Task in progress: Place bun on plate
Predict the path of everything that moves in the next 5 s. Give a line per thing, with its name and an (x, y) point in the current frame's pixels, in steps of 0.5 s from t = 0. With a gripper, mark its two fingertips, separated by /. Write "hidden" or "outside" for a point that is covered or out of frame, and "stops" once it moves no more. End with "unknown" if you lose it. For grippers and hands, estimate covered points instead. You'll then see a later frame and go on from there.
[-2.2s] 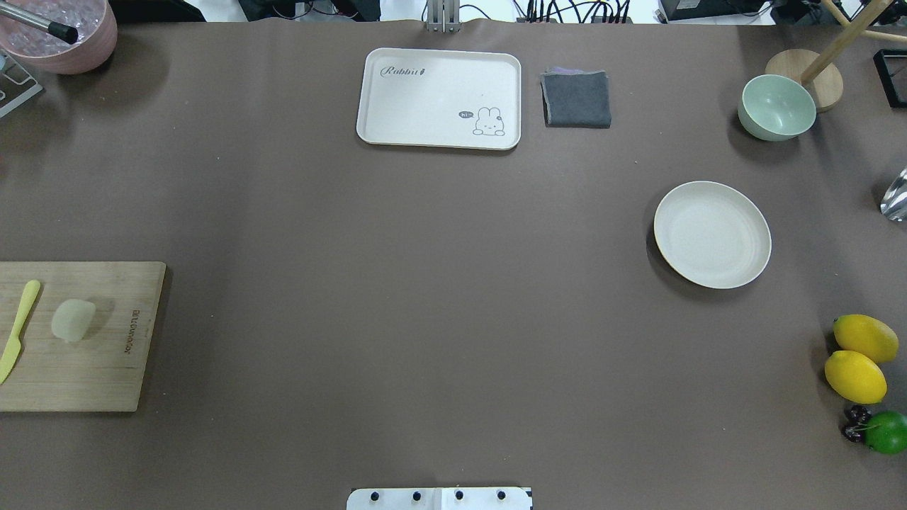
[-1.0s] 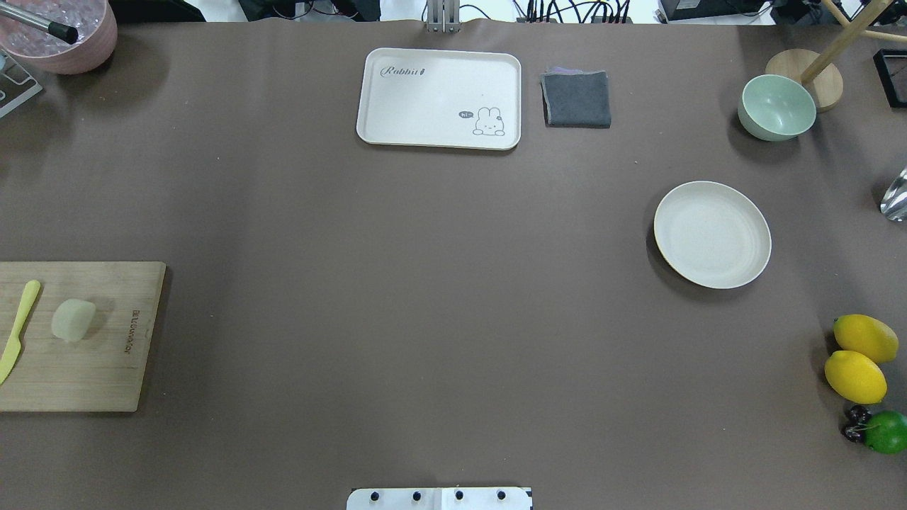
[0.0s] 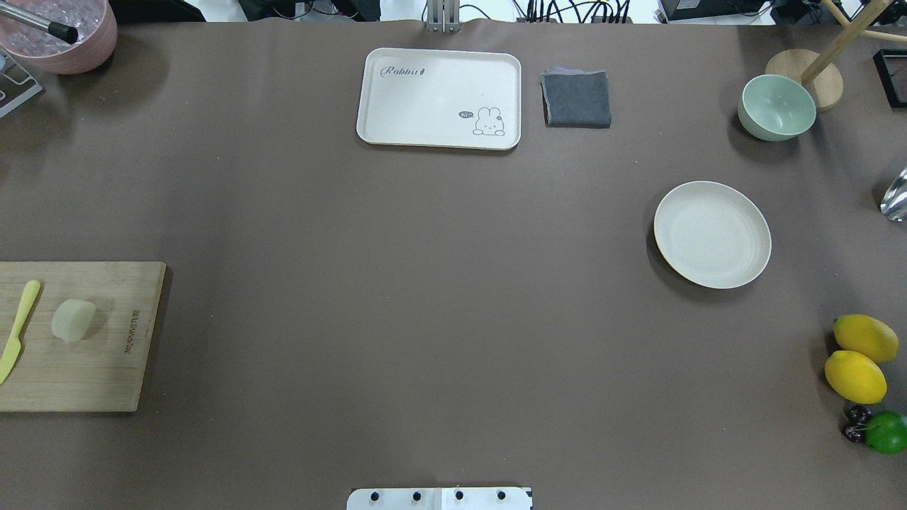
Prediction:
round white plate: (713, 235) (713, 235) (713, 235) (711, 235) (710, 234) (687, 228) (600, 227) (494, 257) (444, 298) (433, 310) (432, 312)
pale steamed bun: (74, 320) (74, 320) (74, 320) (74, 320) (74, 320) (74, 320) (74, 320) (74, 320) (74, 320) (90, 313) (110, 304)
robot's left gripper: outside outside outside outside outside outside/(14, 209) (25, 252)/(77, 245) (31, 303)/(83, 303) (42, 319)/(89, 321) (61, 321)/(90, 323) (82, 317)/(92, 318)
robot's right gripper: outside (864, 204)/outside (781, 213)/(822, 207) (756, 229)/(787, 225) (760, 233)/(775, 232) (745, 221)/(747, 221) (659, 223)/(662, 223) (553, 261)/(555, 262) (499, 306)/(501, 306) (480, 317)/(496, 320) (488, 282)/(534, 293)

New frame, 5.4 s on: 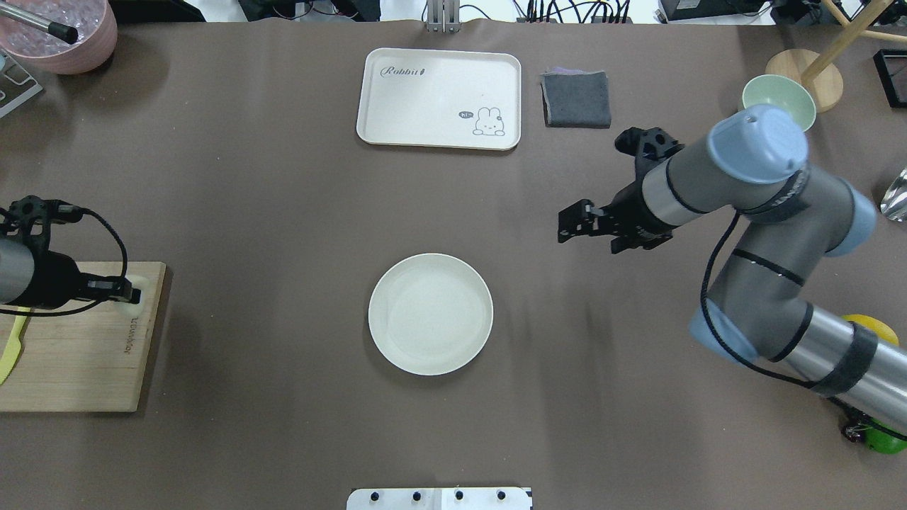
pale steamed bun: (125, 297) (262, 267) (372, 280) (427, 303) (432, 316) stops
robot's left gripper: (124, 299)/(133, 299) (253, 263)/(263, 261) (366, 281)/(377, 279) (415, 306)/(427, 304) (420, 320)/(438, 317) (414, 321)/(451, 315) (346, 271)/(404, 261) (124, 168)/(188, 181) outside outside outside
robot's right gripper: (559, 239)/(607, 249) (700, 215)/(747, 215) (768, 202)/(817, 198) (779, 203)/(829, 199) (779, 203)/(829, 198) (779, 203)/(829, 198) (797, 201)/(848, 197) (838, 193)/(890, 189) (882, 192)/outside outside outside

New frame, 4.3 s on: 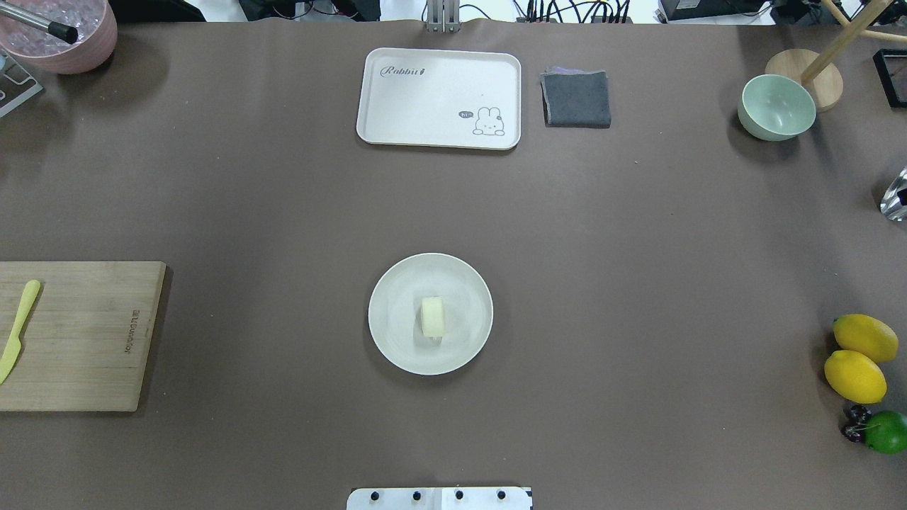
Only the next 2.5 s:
robot's right gripper: (903, 199)/outside outside outside outside outside outside

